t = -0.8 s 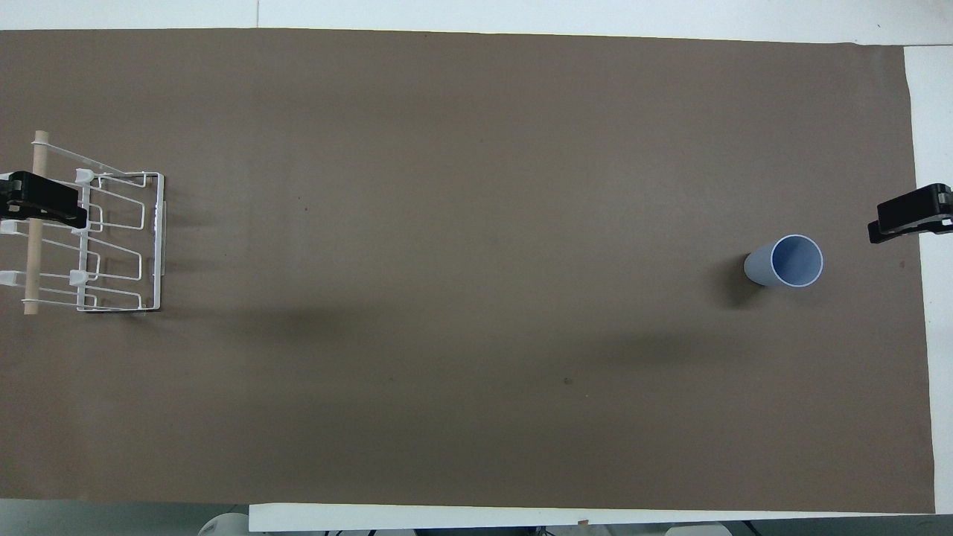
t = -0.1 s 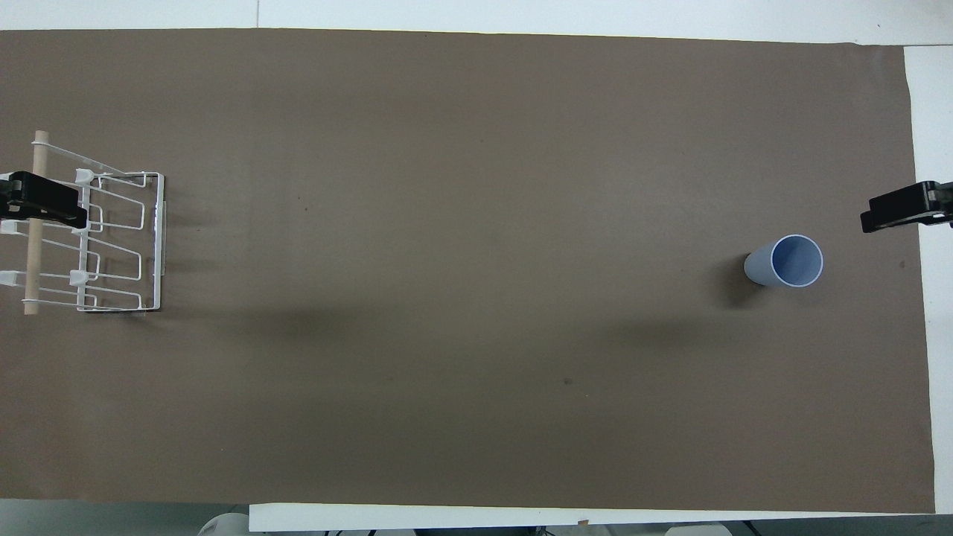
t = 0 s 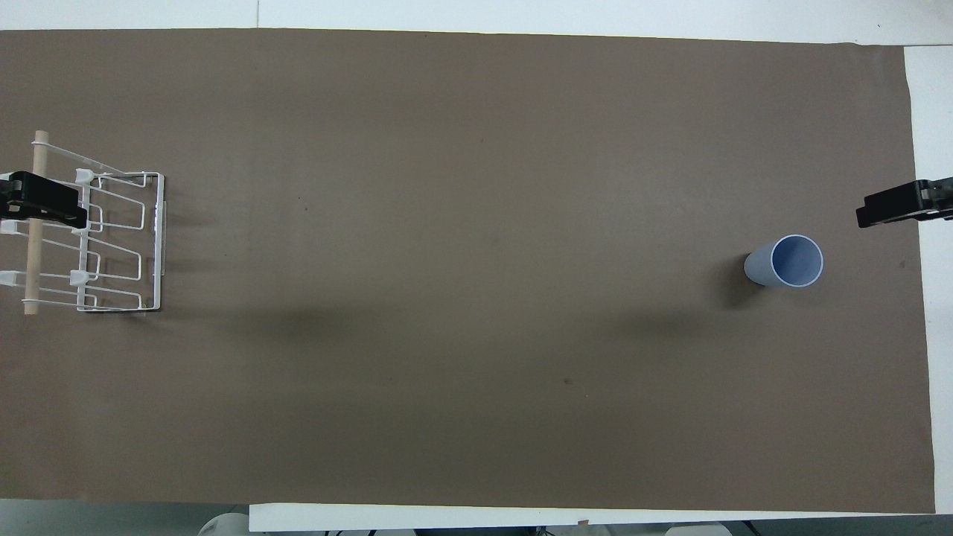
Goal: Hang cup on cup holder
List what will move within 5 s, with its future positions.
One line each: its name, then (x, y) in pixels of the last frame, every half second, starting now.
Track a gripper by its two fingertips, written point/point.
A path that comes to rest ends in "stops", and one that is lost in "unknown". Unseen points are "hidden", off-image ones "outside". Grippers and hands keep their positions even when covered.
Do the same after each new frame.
light blue cup: (785, 262) (785, 262) (785, 262) (783, 262) (789, 261) (713, 225) (538, 207) (407, 214) (360, 236) (362, 235) (367, 231)
robot's left gripper: (76, 219)/outside (76, 219)/outside (76, 219)/outside (76, 219)/outside (76, 219)/outside (83, 230)/(2, 238) (204, 229)/(135, 272) (240, 194)/(203, 275) (327, 182)/(315, 263) (322, 191)/(318, 266) (332, 201)/(330, 261)
robot's right gripper: (944, 210)/(864, 218) (861, 221)/(803, 232) (848, 243)/(797, 251) (813, 258)/(792, 264) (806, 257)/(804, 258) (730, 223)/(728, 224) (559, 206)/(557, 205) (414, 235)/(412, 233) (383, 258)/(381, 256) stops

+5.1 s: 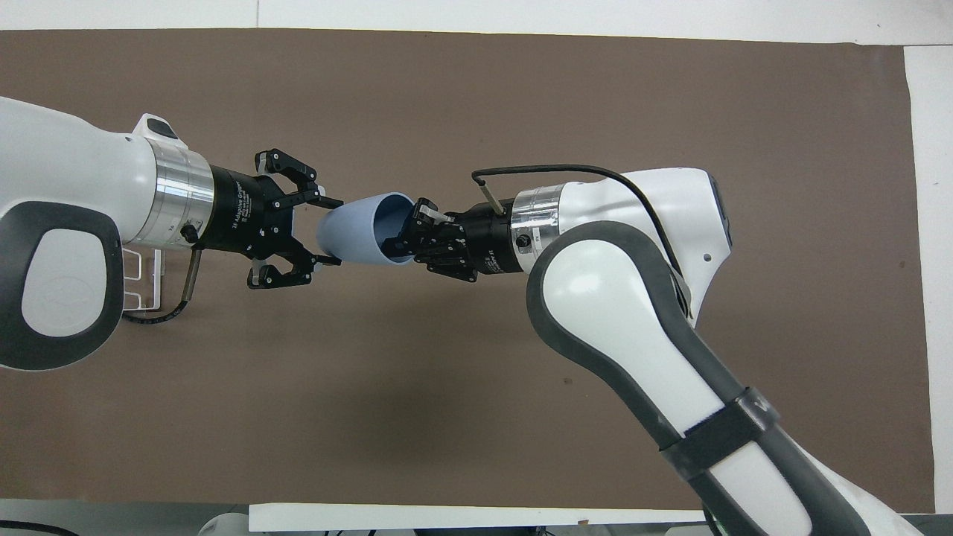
light blue cup: (368, 229) (370, 229) (377, 230) (351, 246) (270, 270) hidden (28, 150) (54, 150) (60, 146) hidden hidden
robot's left gripper: (334, 206)/(333, 256) (335, 206)/(334, 255) (342, 209)/(340, 258) (331, 208)/(328, 257) (253, 241)/(235, 285) (117, 193)/(87, 239) (31, 134)/(0, 182) (58, 130)/(38, 173) (62, 124)/(43, 166) (74, 126)/(53, 175) (50, 93)/(28, 158)
robot's right gripper: (391, 251)/(389, 250) (392, 251)/(390, 249) (417, 255)/(387, 225) (568, 220)/(538, 180) (701, 216)/(649, 201) (862, 216)/(785, 209) (947, 243)/(857, 235) (945, 250)/(857, 248) stops

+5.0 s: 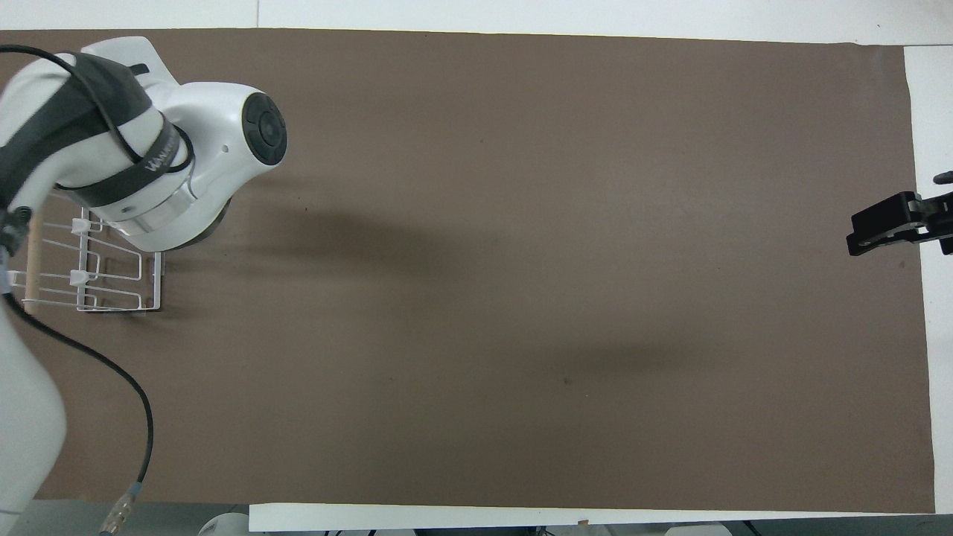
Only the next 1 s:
robot's left gripper: (43, 91)/(18, 157) outside (55, 192)/outside

